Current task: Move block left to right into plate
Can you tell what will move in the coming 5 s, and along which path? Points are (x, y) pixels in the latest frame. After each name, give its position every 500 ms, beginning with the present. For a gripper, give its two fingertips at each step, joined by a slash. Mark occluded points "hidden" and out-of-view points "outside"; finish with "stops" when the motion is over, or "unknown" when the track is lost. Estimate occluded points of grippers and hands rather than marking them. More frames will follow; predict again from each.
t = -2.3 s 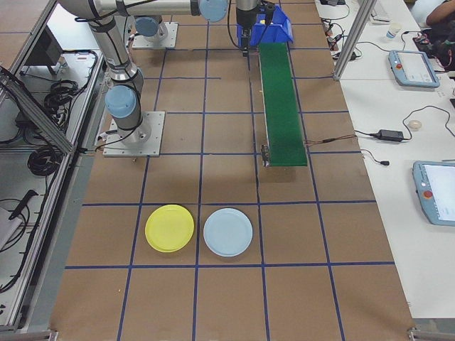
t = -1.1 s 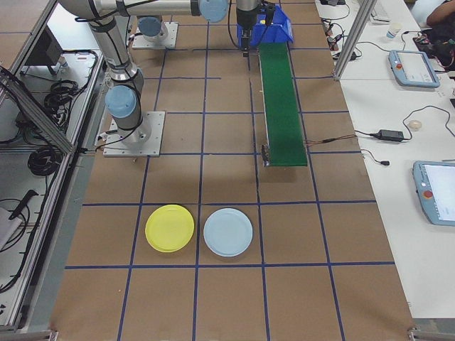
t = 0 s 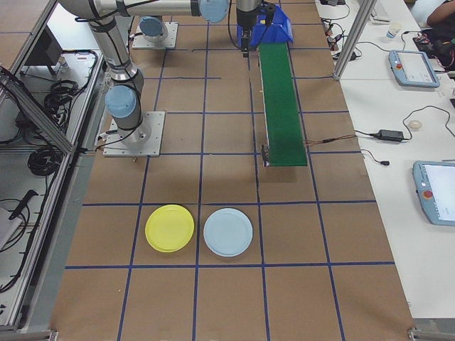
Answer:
purple block: hidden hidden hidden hidden hidden hidden hidden (271, 45) (272, 50) (273, 55) (274, 59)
robot's left gripper: (257, 10)/(258, 19) (255, 19)/(256, 28) (253, 29)/(253, 30) (256, 16)/(257, 18) (263, 6)/(263, 8) (270, 21)/(270, 23) (273, 35)/(273, 40) (272, 38)/(272, 48) (275, 24)/(275, 34) (278, 4)/(281, 13) (272, 6)/(276, 14)

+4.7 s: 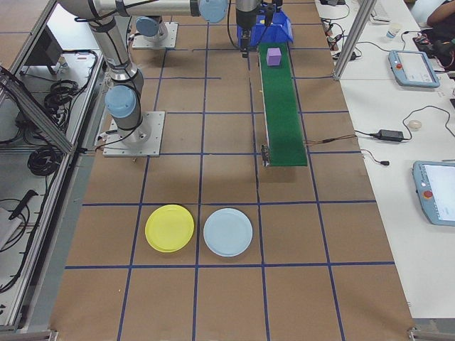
purple block: (274, 57) (274, 61) (275, 65) (275, 69) (276, 74) (277, 78) (277, 82) (278, 87) (279, 92) (279, 97) (280, 103)
yellow block: hidden hidden hidden hidden (274, 17) (273, 28) (272, 38) (271, 46) (271, 49) (271, 53) (272, 57)
robot's left gripper: (276, 3)/(280, 12) (271, 9)/(276, 17) (268, 22)/(272, 27) (268, 27)/(270, 30) (275, 12)/(276, 15) (277, 15)/(278, 18) (273, 37)/(273, 40) (272, 40)/(273, 49) (270, 34)/(271, 43) (257, 3)/(258, 12) outside

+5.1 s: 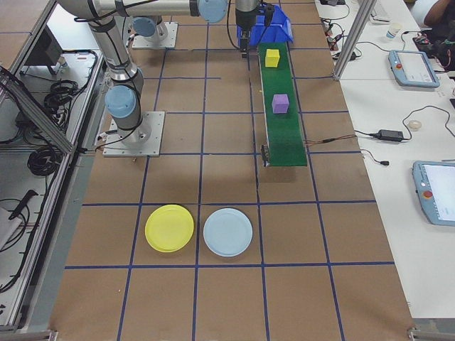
purple block: (280, 104) (281, 109) (282, 115) (283, 120) (284, 126) (284, 132) (285, 145) (283, 160) (251, 209) (236, 226) (228, 231)
yellow block: (272, 58) (273, 63) (274, 67) (274, 71) (275, 75) (276, 79) (277, 85) (277, 90) (278, 96) (278, 101) (279, 106)
robot's right gripper: (248, 42)/(245, 57) (251, 46)/(247, 62) (253, 62)/(248, 77) (268, 86)/(264, 101) (283, 108)/(283, 125) (284, 119)/(286, 137) (285, 133)/(286, 139) (285, 157)/(285, 163) (251, 208)/(252, 215) (226, 217)/(228, 240) (228, 217)/(230, 241)

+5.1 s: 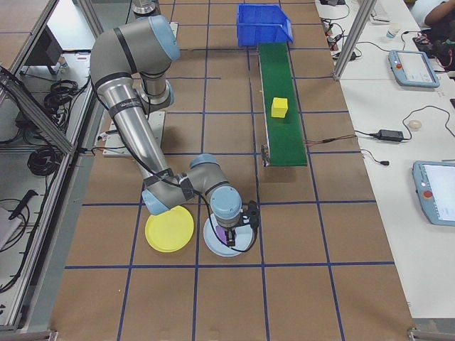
yellow block: (279, 107) hidden hidden (282, 124) (282, 130) (282, 136) (277, 149) (236, 178) (192, 209) (168, 227) (167, 227)
robot's right gripper: (230, 215)/(232, 239) (263, 180)/(265, 203) (286, 136)/(286, 156) (292, 114)/(289, 133) (290, 118)/(286, 137) (285, 132)/(284, 140) (280, 146)/(279, 153) (239, 181)/(239, 189) (188, 211)/(187, 219) (171, 214)/(168, 236) (171, 214)/(168, 237)

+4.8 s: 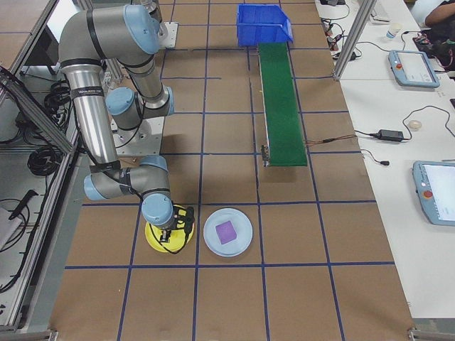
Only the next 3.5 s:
robot's right gripper: (171, 214)/(168, 237) (177, 214)/(174, 238) (198, 197)/(197, 222) (217, 151)/(211, 173) (234, 97)/(230, 115) (241, 52)/(234, 67) (246, 46)/(239, 59) (248, 45)/(244, 59)

